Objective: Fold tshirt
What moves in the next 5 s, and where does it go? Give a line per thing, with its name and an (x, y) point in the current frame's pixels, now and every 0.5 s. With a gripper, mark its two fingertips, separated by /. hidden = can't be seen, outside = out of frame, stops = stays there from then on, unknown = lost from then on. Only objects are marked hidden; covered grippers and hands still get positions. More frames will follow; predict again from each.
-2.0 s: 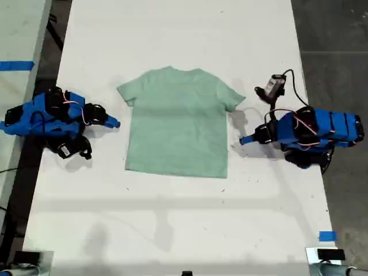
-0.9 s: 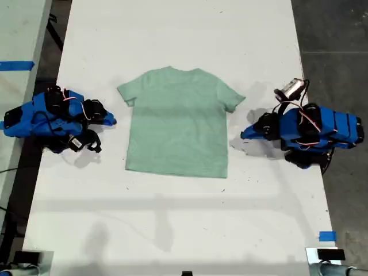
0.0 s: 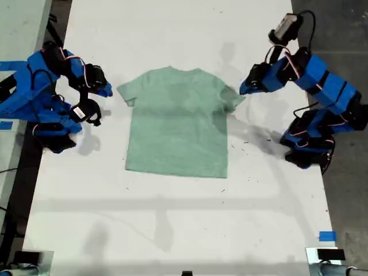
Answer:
left gripper: (111, 94)/(108, 96) (111, 88)/(108, 89) (112, 87)/(109, 88) (113, 86)/(109, 87) (113, 85)/(110, 87) (113, 85)/(110, 86) (113, 84)/(110, 86) (114, 85)/(110, 86) (119, 84)/(114, 86) (136, 76)/(121, 77) (145, 79)/(125, 79)
right gripper: (240, 92)/(242, 94) (232, 81)/(250, 87) (230, 91)/(250, 98) (228, 90)/(243, 95) (225, 84)/(235, 88) (222, 79)/(226, 81) (193, 88)/(201, 91) (188, 73)/(207, 83) (210, 90)/(230, 99) (223, 104)/(241, 112) (226, 104)/(242, 112)

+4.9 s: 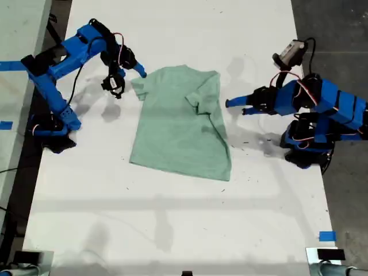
left gripper: (144, 76)/(124, 77) (145, 87)/(130, 86) (145, 79)/(137, 78) (161, 81)/(157, 80) (178, 96)/(173, 95) (160, 89)/(154, 87) (134, 115)/(130, 114) (124, 128)/(121, 127) (125, 130)/(121, 130) stops
right gripper: (226, 104)/(242, 112) (227, 105)/(243, 113) (227, 105)/(244, 113) (227, 106)/(244, 114) (227, 109)/(244, 117) (230, 116)/(245, 122) (236, 136)/(242, 139) (234, 146)/(237, 147) (220, 149)/(234, 149) (214, 154)/(230, 153) (222, 154)/(225, 154)

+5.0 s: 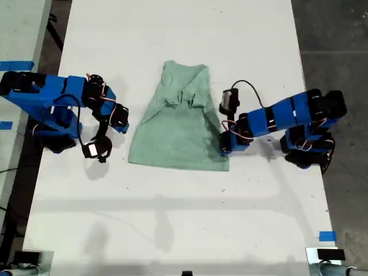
left gripper: (125, 133)/(121, 132) (125, 133)/(121, 133) (125, 133)/(121, 133) (125, 133)/(121, 133) (125, 133)/(121, 133) (134, 134)/(124, 132) (149, 136)/(130, 132) (150, 137)/(132, 133) (142, 138)/(133, 135) (140, 132)/(137, 132) (163, 128)/(159, 128)
right gripper: (222, 154)/(225, 154) (229, 152)/(232, 151) (204, 149)/(207, 150) (202, 136)/(212, 140) (200, 123)/(216, 130) (204, 118)/(221, 126) (212, 119)/(226, 126) (216, 121)/(229, 127) (216, 122)/(230, 128) stops

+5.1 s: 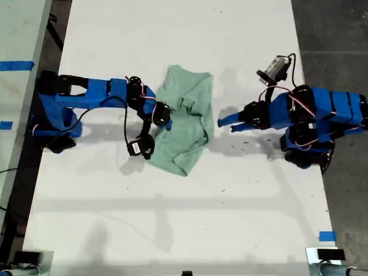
green t-shirt: (179, 121) (181, 121) (179, 120) (179, 120) (179, 120) (179, 120) (179, 120) (179, 121) (178, 124) (178, 144) (178, 142)
left gripper: (169, 129)/(165, 128) (178, 139)/(168, 137) (167, 124)/(147, 122) (122, 124)/(108, 125) (120, 128)/(105, 129) (151, 136)/(130, 132) (158, 148)/(142, 145) (164, 156)/(152, 152) (162, 158)/(156, 156) (161, 172)/(158, 172) (163, 156)/(159, 156)
right gripper: (218, 124)/(231, 129) (219, 125)/(232, 131) (221, 125)/(233, 131) (240, 133)/(252, 137) (237, 139)/(252, 141) (202, 144)/(224, 144) (181, 159)/(202, 157) (177, 167)/(192, 165) (183, 170)/(189, 169) (190, 185)/(193, 186) (198, 164)/(201, 164)

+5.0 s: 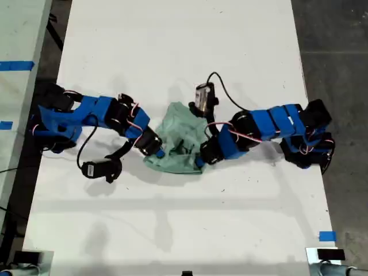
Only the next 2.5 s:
green t-shirt: (178, 142) (186, 126) (187, 121) stops
left gripper: (163, 156)/(159, 156) (174, 103)/(170, 103) (174, 92)/(161, 88) (157, 96)/(146, 92) (135, 102)/(129, 102) (114, 109)/(112, 111)
right gripper: (198, 164)/(201, 164) (205, 122)/(208, 123) (208, 110)/(226, 110) (218, 116)/(233, 117) (229, 128)/(238, 129) (240, 139)/(242, 141)

